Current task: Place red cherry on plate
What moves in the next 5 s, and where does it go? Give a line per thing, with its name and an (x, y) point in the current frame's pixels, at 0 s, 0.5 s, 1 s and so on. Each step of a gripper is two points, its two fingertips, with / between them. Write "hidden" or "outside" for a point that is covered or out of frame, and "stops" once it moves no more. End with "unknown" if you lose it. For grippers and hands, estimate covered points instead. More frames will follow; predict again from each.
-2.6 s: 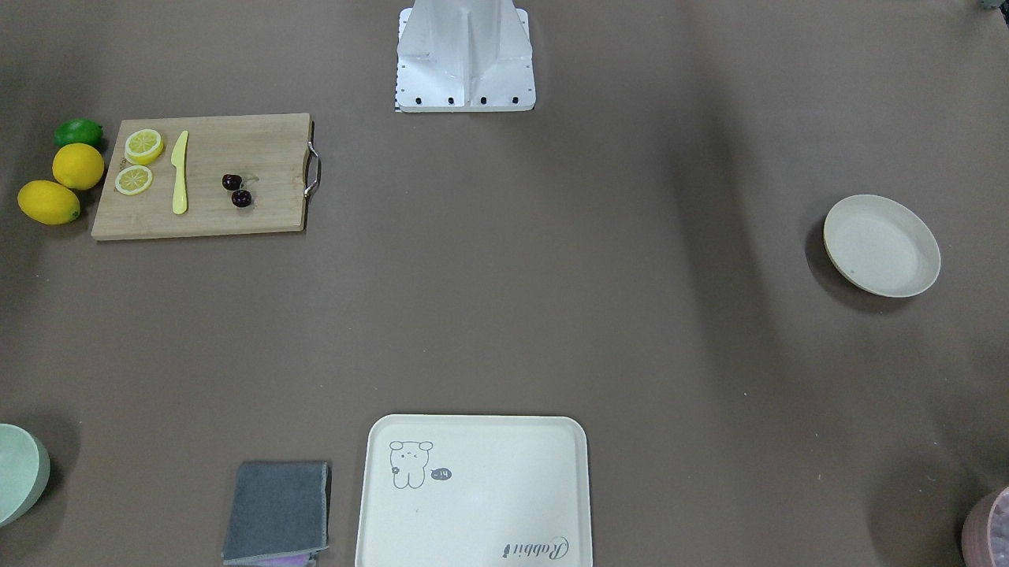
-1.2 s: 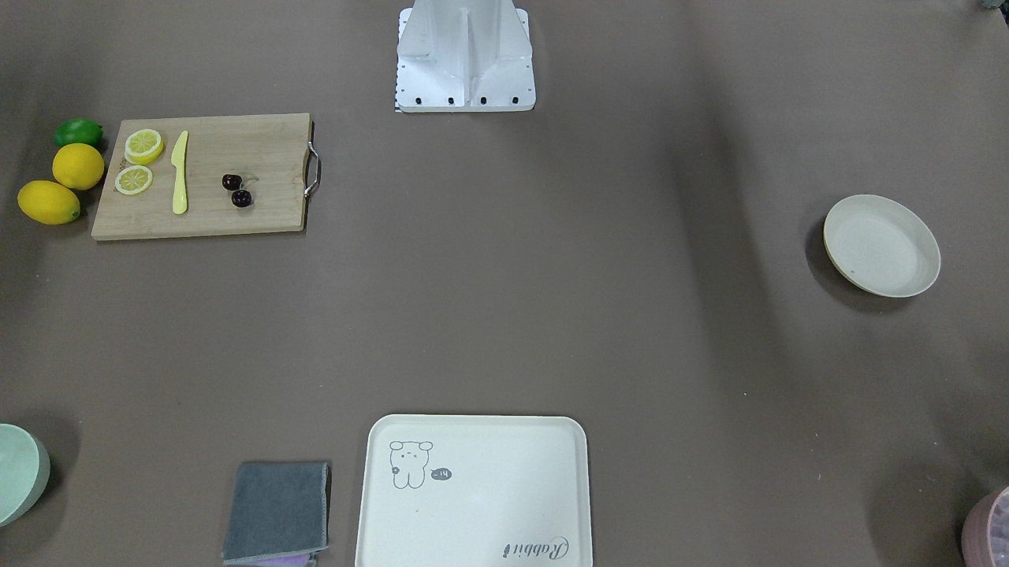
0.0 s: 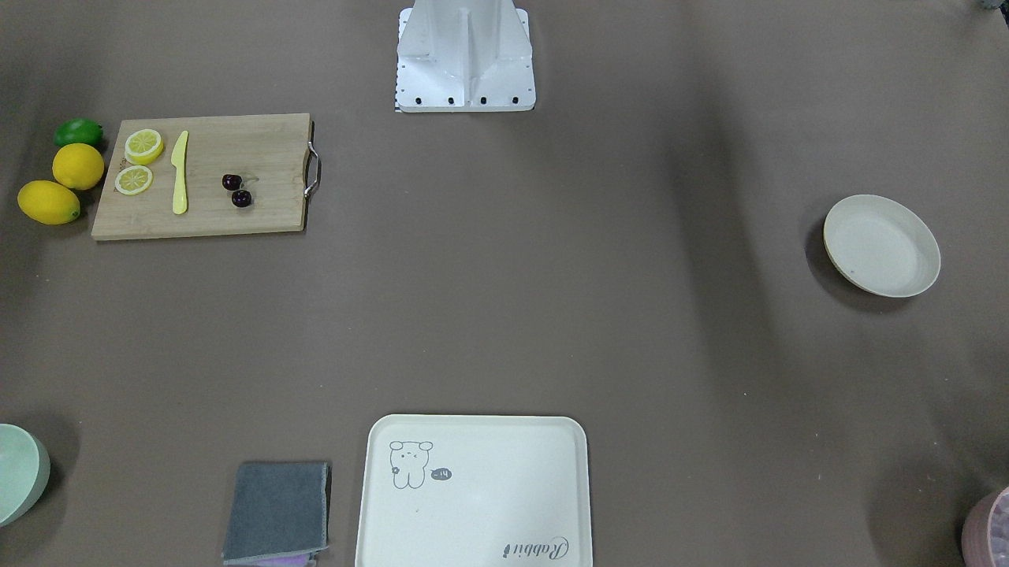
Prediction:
robot's left gripper: outside outside outside outside outside outside/(974, 223) (975, 238)/(931, 233) (956, 241)/(912, 235) (944, 240)/(904, 234) (922, 241)/(906, 238) (912, 238)/(908, 238)

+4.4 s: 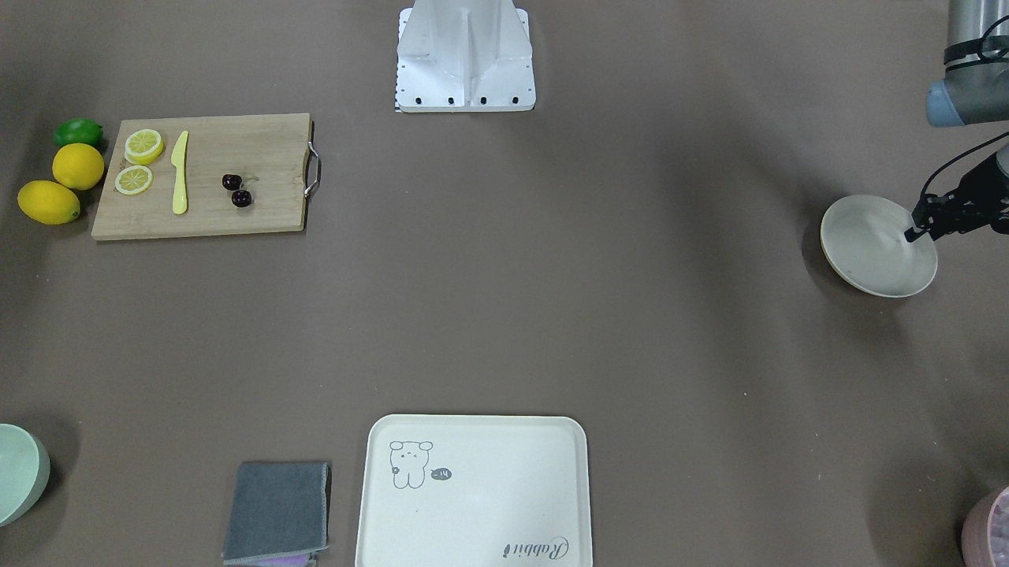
round cream plate: (878, 246) (879, 249) (880, 251) (853, 261) (741, 286) (605, 293) (500, 293) (487, 275) (474, 258) stops
robot's left gripper: (929, 241)/(903, 237) (913, 239)/(909, 238) (930, 243)/(929, 242) (919, 255)/(918, 255) (796, 278)/(794, 278) (651, 292)/(649, 292) (544, 269)/(542, 269) (527, 252)/(525, 252) (528, 239)/(525, 239) (559, 226)/(519, 230) (593, 243)/(546, 248)
robot's right gripper: outside outside outside outside outside (10, 263)/outside (102, 258)/(32, 271) (158, 252)/(93, 266) (188, 247)/(124, 262) (229, 238)/(170, 253) (264, 210)/(212, 225)

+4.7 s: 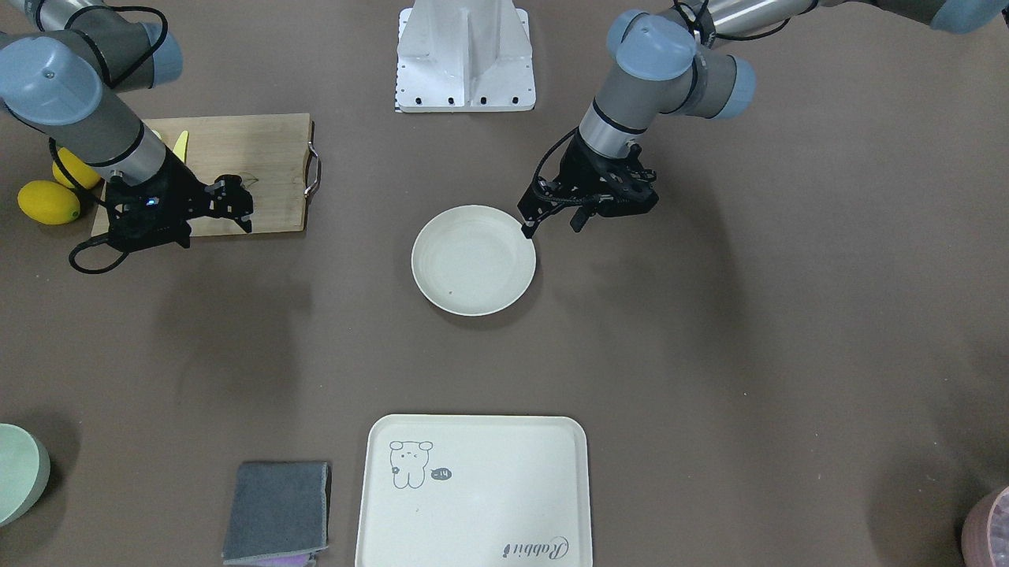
robot's left gripper: (572, 230)/(527, 235) (596, 245)/(549, 250) (597, 246)/(550, 252) (595, 246)/(548, 251) (594, 246)/(547, 251) (593, 245)/(547, 250) (597, 248)/(550, 251) (656, 277)/(603, 274) (763, 312)/(702, 303) (817, 320)/(753, 310) (821, 319)/(756, 309)
robot's right gripper: (247, 230)/(190, 244) (267, 205)/(216, 219) (268, 195)/(219, 210) (259, 195)/(224, 205) (260, 197)/(228, 206) (249, 201)/(233, 206) (270, 195)/(254, 200) (365, 205)/(348, 210) (431, 241)/(415, 245) (468, 256)/(452, 260) (481, 251)/(466, 255)

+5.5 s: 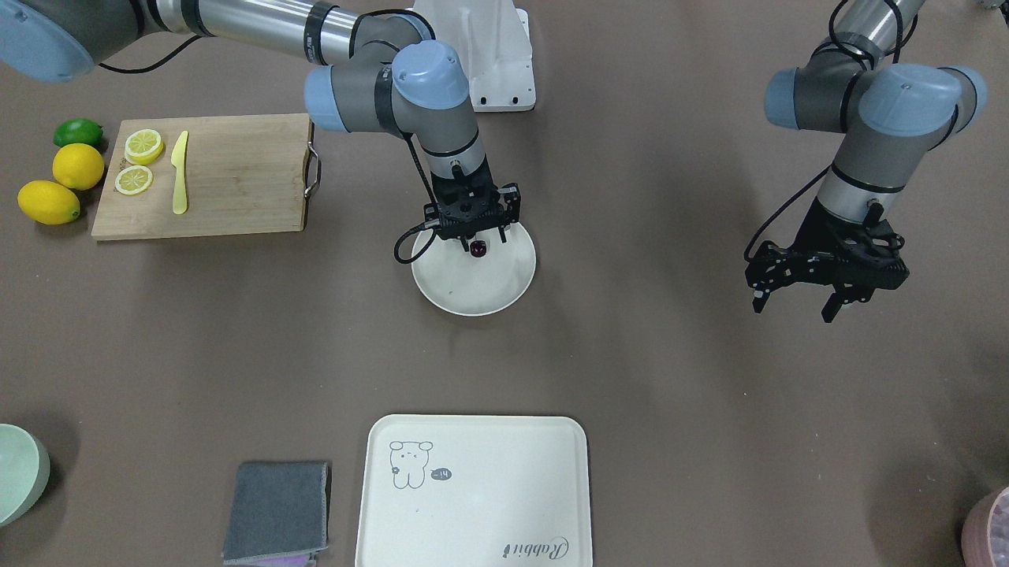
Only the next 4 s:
robot's left gripper: (822, 319)/(758, 310) (863, 317)/(798, 310) (1007, 301)/(934, 294) outside outside outside outside stops
robot's right gripper: (500, 243)/(467, 251) (457, 234)/(395, 242) (266, 237)/(189, 245) (13, 230)/outside outside outside outside stops

